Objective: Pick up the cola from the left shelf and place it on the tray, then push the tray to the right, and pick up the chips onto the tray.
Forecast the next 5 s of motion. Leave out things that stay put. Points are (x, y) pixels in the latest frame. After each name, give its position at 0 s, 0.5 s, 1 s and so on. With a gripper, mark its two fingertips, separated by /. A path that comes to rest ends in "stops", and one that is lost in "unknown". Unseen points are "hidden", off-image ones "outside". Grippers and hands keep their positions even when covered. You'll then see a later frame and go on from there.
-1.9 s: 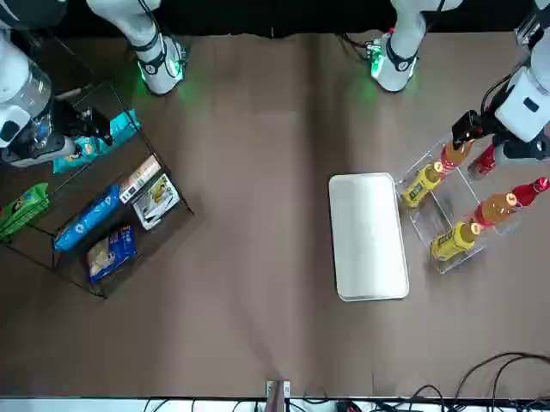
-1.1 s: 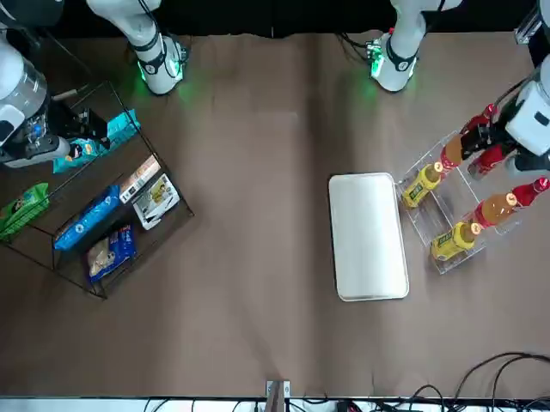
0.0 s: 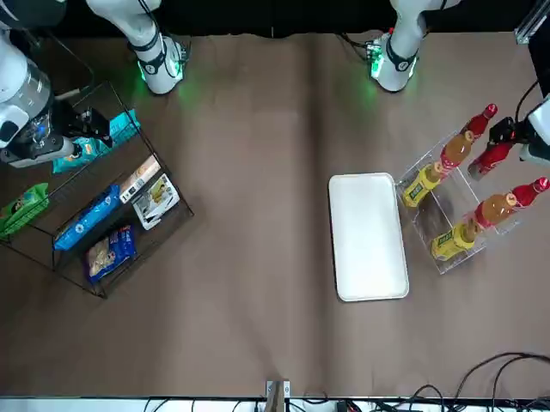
red cola bottle: (492, 157) (492, 157) (492, 157) (492, 157) (492, 157) (506, 150) (496, 155) (449, 178) (413, 199) (393, 214) (379, 226)
left gripper: (111, 144)/(108, 130) (114, 141)/(111, 127) (107, 140)/(105, 126) (81, 137)/(78, 123) (88, 142)/(85, 131) (88, 146)/(86, 135) (88, 148)/(86, 137) (88, 151)/(86, 138) (86, 152)/(85, 139) (83, 154)/(81, 138) (80, 155)/(79, 137)
right gripper: (490, 136)/(494, 146) (486, 134)/(491, 144) (492, 136)/(504, 145) (501, 134)/(517, 145) (506, 135)/(518, 142) (522, 127)/(534, 134) (511, 133)/(521, 140) (458, 160)/(465, 168) (417, 185)/(421, 192) (392, 205)/(396, 212) (376, 220)/(380, 227)

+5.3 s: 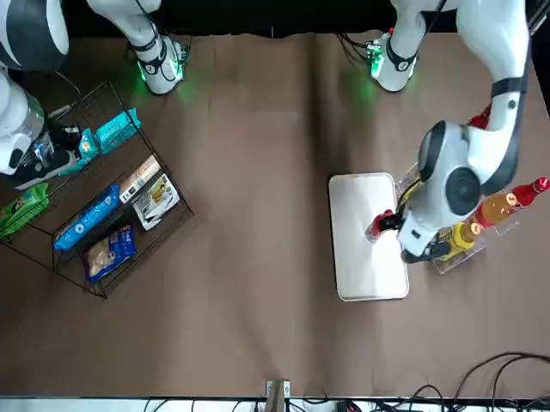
red cola bottle: (379, 226) (379, 226) (379, 226) (379, 226) (379, 226) (377, 225) (348, 219) (312, 209) (286, 201) (276, 198) (275, 198)
white rectangular tray: (369, 237) (369, 237) (369, 237) (369, 237) (369, 237) (366, 237) (339, 231) (304, 222) (279, 214) (270, 211) (269, 211)
teal chips packet: (75, 154) (71, 153) (74, 147) (92, 143) (109, 139) (131, 136) (149, 149) (168, 169) (188, 186) (203, 197) (216, 202)
left gripper: (80, 155)/(78, 137) (74, 152)/(73, 134) (76, 146)/(75, 125) (93, 145)/(92, 125) (110, 143)/(109, 124) (139, 141)/(140, 128) (157, 154)/(158, 143) (174, 174)/(176, 165) (192, 195)/(195, 186) (205, 211)/(209, 201) (216, 216)/(219, 205)
right gripper: (379, 221)/(382, 228) (403, 221)/(403, 228) (394, 233)/(396, 239) (393, 232)/(395, 238) (392, 231)/(394, 237) (389, 231)/(391, 237) (361, 226)/(363, 232) (325, 215)/(326, 221) (300, 206)/(301, 212) (292, 203)/(294, 209) (313, 205)/(315, 212)

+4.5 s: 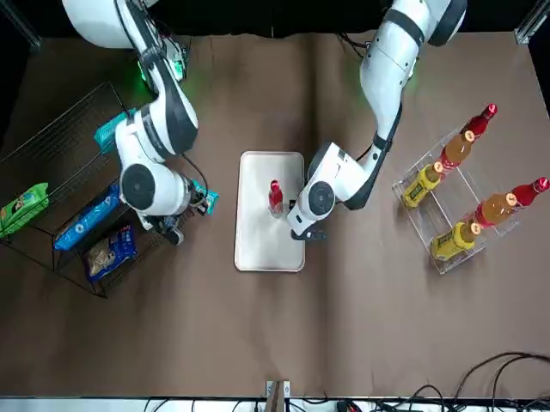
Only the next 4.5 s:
teal chips packet: (202, 197) (215, 202) (228, 208) (240, 213) stops
left gripper: (205, 210)/(208, 201) (215, 215)/(219, 205) (226, 220)/(229, 209) (237, 225)/(239, 213) (239, 225)/(241, 212) (236, 235)/(237, 207) (204, 235)/(207, 214) (148, 214)/(155, 201) (107, 184)/(113, 176) (82, 167)/(86, 160)
right gripper: (290, 203)/(292, 209) (312, 205)/(314, 212) (333, 207)/(336, 216) (356, 207)/(359, 216) (407, 169)/(411, 178) (440, 146)/(444, 154) (451, 147)/(454, 154) stops

